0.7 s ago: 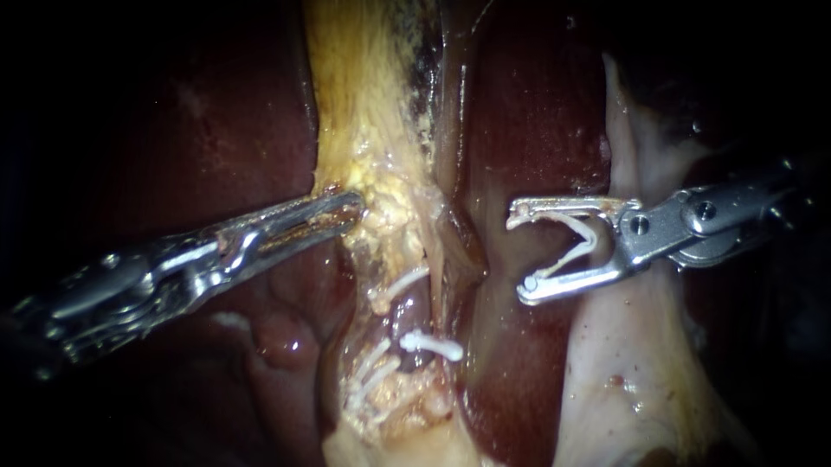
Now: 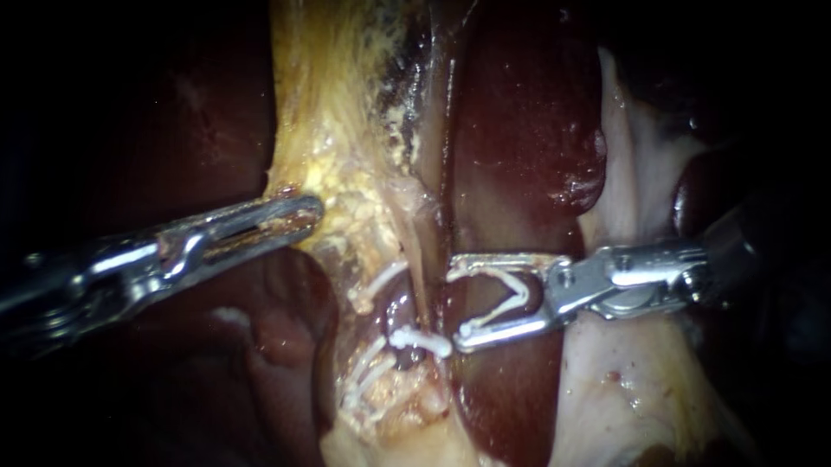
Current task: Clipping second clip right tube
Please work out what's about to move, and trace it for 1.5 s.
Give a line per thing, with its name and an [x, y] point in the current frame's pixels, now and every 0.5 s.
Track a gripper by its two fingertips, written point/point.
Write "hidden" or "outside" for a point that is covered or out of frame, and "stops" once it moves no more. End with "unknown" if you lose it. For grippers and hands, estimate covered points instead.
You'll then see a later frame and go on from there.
white surgical clip: [492, 296] [456, 313] [425, 327] [412, 334]
right gripper: [449, 262]/[457, 345] [419, 282]/[423, 357] [389, 300]/[393, 366] [377, 322]/[377, 354]

